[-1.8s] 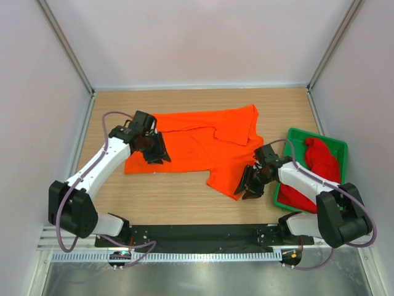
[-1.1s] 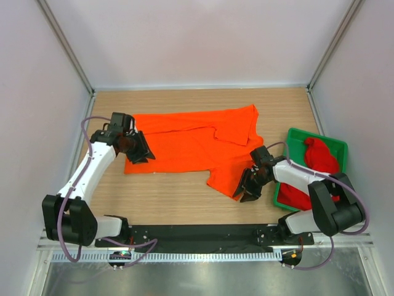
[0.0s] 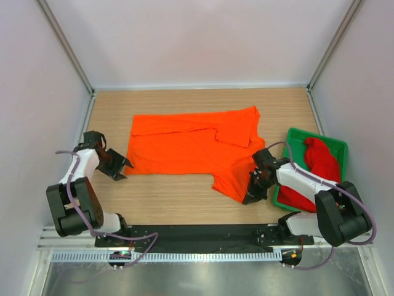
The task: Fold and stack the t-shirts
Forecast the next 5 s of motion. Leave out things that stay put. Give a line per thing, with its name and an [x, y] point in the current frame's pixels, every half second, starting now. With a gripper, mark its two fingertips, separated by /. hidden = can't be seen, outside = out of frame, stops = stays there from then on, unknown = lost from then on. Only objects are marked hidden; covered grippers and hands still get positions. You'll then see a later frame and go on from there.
robot's left gripper: [126, 176]/[132, 168] [125, 178]/[130, 169] [126, 174]/[127, 171] [127, 182]/[127, 182] [125, 178]/[125, 178] [122, 163]/[122, 163] [126, 153]/[126, 153] [130, 144]/[130, 144] [130, 141]/[130, 141] stops
robot's right gripper: [244, 203]/[244, 203] [244, 203]/[244, 203] [246, 203]/[246, 203] [247, 204]/[247, 204] [247, 201]/[247, 201] [251, 152]/[251, 152] [247, 131]/[247, 131] [245, 124]/[245, 124] [247, 121]/[247, 121] [244, 122]/[244, 122] [242, 118]/[242, 118]

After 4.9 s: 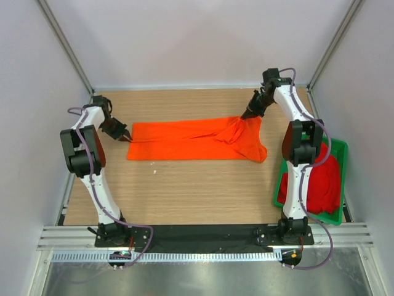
robot's left gripper: [131, 141]/[131, 140] [130, 142]/[133, 139] [127, 137]/[134, 131] [144, 155]/[150, 150] [142, 155]/[148, 150] [142, 157]/[147, 152] [142, 159]/[147, 154] [142, 158]/[147, 154] [141, 147]/[149, 140] [152, 153]/[160, 147] [154, 154]/[162, 148]
robot's right gripper: [242, 118]/[242, 118] [240, 116]/[240, 116] [251, 119]/[259, 123] [256, 150]/[265, 153] [256, 153]/[263, 154] [258, 155]/[261, 155] [265, 149]/[265, 149] [267, 155]/[267, 155] [260, 135]/[266, 136] [228, 138]/[238, 147] [227, 130]/[238, 143]

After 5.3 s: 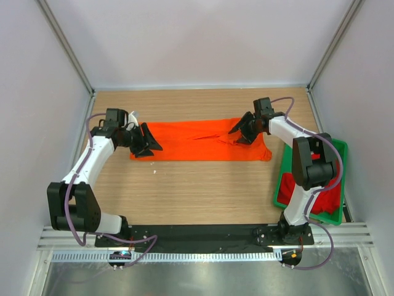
robot's right gripper: [229, 133]/[236, 141] [231, 140]/[237, 146] [232, 139]/[233, 140] [217, 120]/[221, 124] [226, 116]/[230, 119] [236, 127]/[236, 127] [233, 124]/[234, 124] [237, 115]/[240, 117] [255, 142]/[257, 143] [262, 155]/[263, 156] [267, 148]/[270, 149]

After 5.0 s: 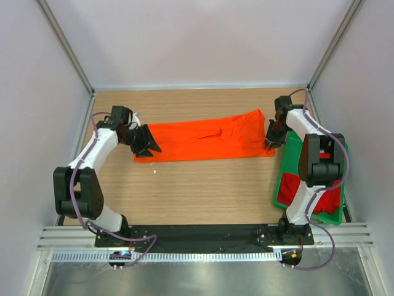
orange t-shirt: [206, 138] [206, 138] [206, 138] [207, 139] [207, 139] [207, 139] [208, 143] [211, 152] [210, 152] [207, 148] [197, 145]
robot's left gripper: [154, 155]/[161, 150] [150, 156]/[151, 155] [148, 158]/[149, 157] [147, 158]/[148, 158] [139, 145]/[145, 140] [139, 148]/[147, 143] [138, 153]/[145, 148] [135, 160]/[143, 154] [135, 162]/[143, 157] [138, 161]/[146, 156] [139, 160]/[147, 155]
robot's right gripper: [266, 148]/[269, 149] [273, 148]/[274, 148] [273, 154]/[274, 155] [278, 152]/[278, 153] [263, 123]/[273, 126] [206, 135]/[218, 135] [196, 155]/[208, 153] [217, 170]/[232, 166] [237, 132]/[252, 138] [233, 134]/[248, 138] [202, 120]/[217, 118]

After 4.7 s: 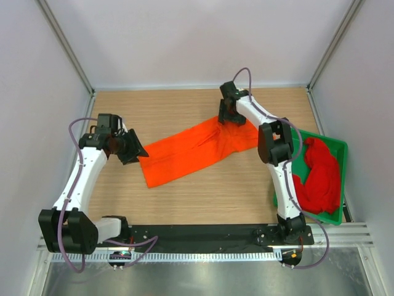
orange t-shirt: [206, 147] [189, 143] [189, 142] [190, 143] [195, 148] [203, 157] [203, 158] [201, 156] [199, 148] stops
robot's left gripper: [140, 160]/[147, 155] [135, 159]/[144, 154] [132, 146]/[141, 142] [129, 151]/[138, 146] [131, 156]/[140, 151] [135, 157]/[144, 151] [138, 158]/[146, 153] [139, 159]/[147, 154] [143, 162]/[151, 158] [155, 176]/[162, 170] [157, 183]/[165, 177]
robot's right gripper: [223, 124]/[238, 126] [192, 124]/[208, 120] [169, 144]/[187, 137] [164, 164]/[179, 155] [187, 180]/[201, 170] [208, 158]/[226, 153] [205, 114]/[220, 116] [200, 120]/[214, 121] [189, 113]/[203, 112] [195, 106]/[214, 105] [210, 153]/[229, 154]

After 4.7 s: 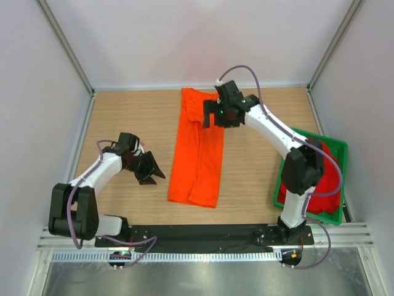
orange t-shirt: [199, 148] [199, 148] [199, 148] [199, 148] [199, 148] [199, 148] [200, 151] [200, 154] [201, 151] [202, 137] [201, 134]
robot's left gripper: [157, 182]/[164, 177] [159, 188]/[167, 183] [162, 198]/[169, 195] [166, 197]/[174, 194] [166, 199]/[174, 196] [168, 198]/[172, 197] [169, 202]/[169, 202] [172, 206]/[172, 206] [178, 193]/[178, 193] [178, 156]/[178, 156] [181, 139]/[181, 139]
robot's right gripper: [204, 127]/[224, 127] [216, 175]/[232, 178] [212, 198]/[223, 201] [214, 199]/[224, 202] [211, 201]/[220, 204] [211, 202]/[217, 204] [218, 207]/[218, 207] [220, 211]/[220, 211] [223, 202]/[223, 202] [224, 161]/[224, 161] [221, 144]/[221, 144]

